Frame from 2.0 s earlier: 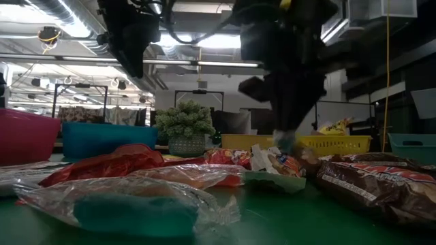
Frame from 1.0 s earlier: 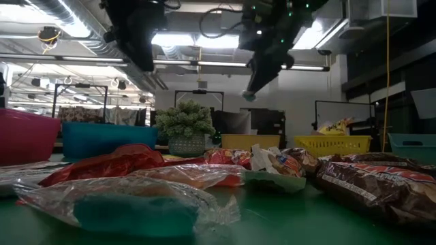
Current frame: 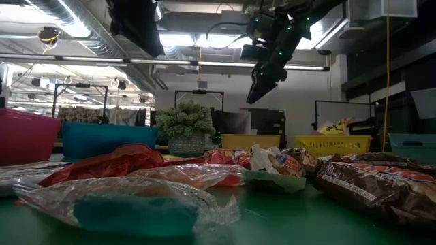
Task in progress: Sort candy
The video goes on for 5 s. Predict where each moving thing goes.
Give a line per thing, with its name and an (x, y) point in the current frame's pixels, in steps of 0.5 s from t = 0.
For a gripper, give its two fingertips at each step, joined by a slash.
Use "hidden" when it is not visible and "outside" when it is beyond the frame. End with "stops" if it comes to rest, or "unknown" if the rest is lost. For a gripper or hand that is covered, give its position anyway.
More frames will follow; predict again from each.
robot's left gripper: (158, 56)/(162, 54) (160, 57)/(162, 50) (121, 79)/(131, 64) (53, 83)/(70, 67) (5, 129)/(31, 123) (19, 153)/(47, 150) (14, 177)/(42, 177) (18, 179)/(36, 180) (26, 169)/(40, 169) (8, 97)/(21, 90) outside

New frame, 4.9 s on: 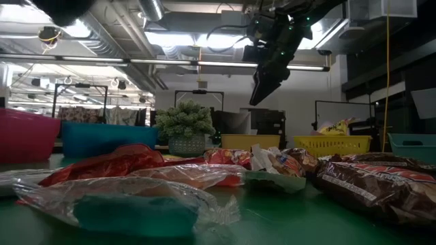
red candy bag: (108, 166) (108, 166) (108, 166) (108, 166) (108, 166) (108, 166) (101, 164) (100, 157) (106, 136) (113, 108) (119, 81)
robot's left gripper: outside outside outside (119, 39)/(138, 9) (108, 48)/(124, 13) (131, 97)/(148, 69) (127, 167)/(145, 153) (129, 179)/(135, 175) (168, 71)/(169, 69) (141, 64)/(142, 63) (127, 73)/(129, 75)
robot's right gripper: (253, 104)/(251, 104) (259, 107)/(257, 107) (259, 107)/(257, 107) (261, 108)/(258, 108) (261, 108)/(259, 108) (261, 108)/(258, 108) (261, 108)/(259, 108) (261, 108)/(258, 108) (260, 107)/(257, 107) (256, 88)/(250, 96) (246, 72)/(235, 80)

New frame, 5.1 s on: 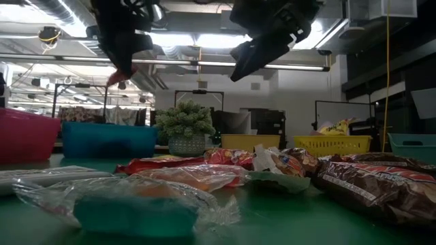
long red candy bar: (162, 165) (162, 165) (162, 165) (162, 165) (162, 165) (161, 164) (151, 152) (132, 120) (127, 80) (132, 73) hidden
robot's left gripper: (126, 74)/(128, 75) (124, 75)/(129, 77) (138, 74)/(144, 75) (139, 73)/(146, 75) (140, 73)/(147, 75) (141, 73)/(147, 74) (141, 74)/(147, 75) (139, 70)/(143, 71) (127, 39)/(130, 34) (123, 29)/(126, 24) (124, 29)/(127, 23)
robot's right gripper: (245, 73)/(234, 79) (246, 69)/(234, 76) (256, 46)/(238, 60) (218, 73)/(201, 79) (193, 136)/(180, 136) (197, 170)/(184, 166) (193, 169)/(187, 167) (156, 116)/(153, 118) (147, 87)/(148, 85) (149, 74)/(151, 75) (141, 87)/(144, 87)

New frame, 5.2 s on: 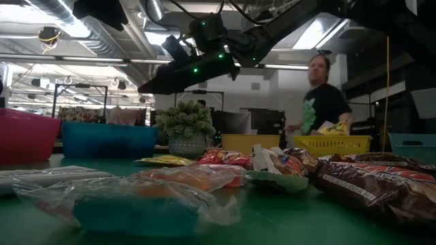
yellow candy packet: (166, 161) (166, 161) (166, 161) (166, 161) (166, 161) (166, 161) (166, 161) (166, 161) (166, 160) (170, 153) (207, 131)
robot's left gripper: (124, 29)/(127, 23) (124, 29)/(127, 24) (127, 36)/(131, 31) (132, 45)/(136, 41) (141, 54)/(145, 50) (150, 69)/(154, 66) (158, 87)/(162, 84) (165, 83)/(168, 79) stops
robot's right gripper: (140, 88)/(145, 87) (146, 88)/(153, 89) (205, 65)/(203, 72) (268, 56)/(257, 67) (308, 83)/(294, 93) (313, 95)/(297, 103) (288, 90)/(276, 98) (211, 98)/(210, 105) (186, 147)/(188, 151) (180, 164)/(183, 163) (182, 155)/(182, 155)

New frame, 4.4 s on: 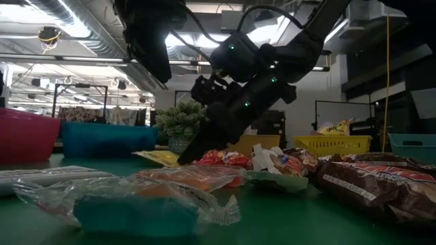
yellow candy packet: (163, 158) (199, 135) (236, 113) (281, 93) (328, 117) (346, 130) (349, 132) hidden hidden hidden hidden
robot's left gripper: (166, 82)/(169, 78) (166, 82)/(169, 78) (169, 80)/(172, 76) (180, 75)/(184, 70) stops
robot's right gripper: (181, 164)/(184, 163) (180, 160)/(180, 160) (209, 112)/(209, 112) (292, 92)/(291, 91) (341, 116)/(340, 116) (358, 132)/(357, 131) (357, 133)/(356, 131) (352, 124)/(350, 121) (326, 91)/(325, 94) (288, 62)/(283, 71) (278, 75)/(272, 83)

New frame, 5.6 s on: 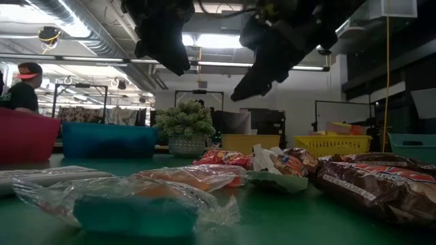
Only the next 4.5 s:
red and white candy packet: hidden hidden hidden hidden (238, 155) (238, 150) (259, 121) (321, 90) (367, 80) (417, 85)
robot's left gripper: (183, 74)/(187, 69) (183, 74)/(187, 69) (183, 74)/(188, 69) (183, 74)/(188, 69) (183, 74)/(188, 69) (183, 74)/(188, 69) (184, 73)/(189, 68) (195, 66)/(200, 61) (216, 47)/(221, 41) (215, 47)/(220, 41)
robot's right gripper: (236, 92)/(233, 99) (222, 125)/(220, 130) (224, 157)/(224, 157) (231, 163)/(231, 163) (231, 163)/(231, 163) (234, 153)/(234, 153) (254, 116)/(254, 116) (309, 87)/(309, 87) (350, 77)/(350, 77) (426, 84)/(426, 84)

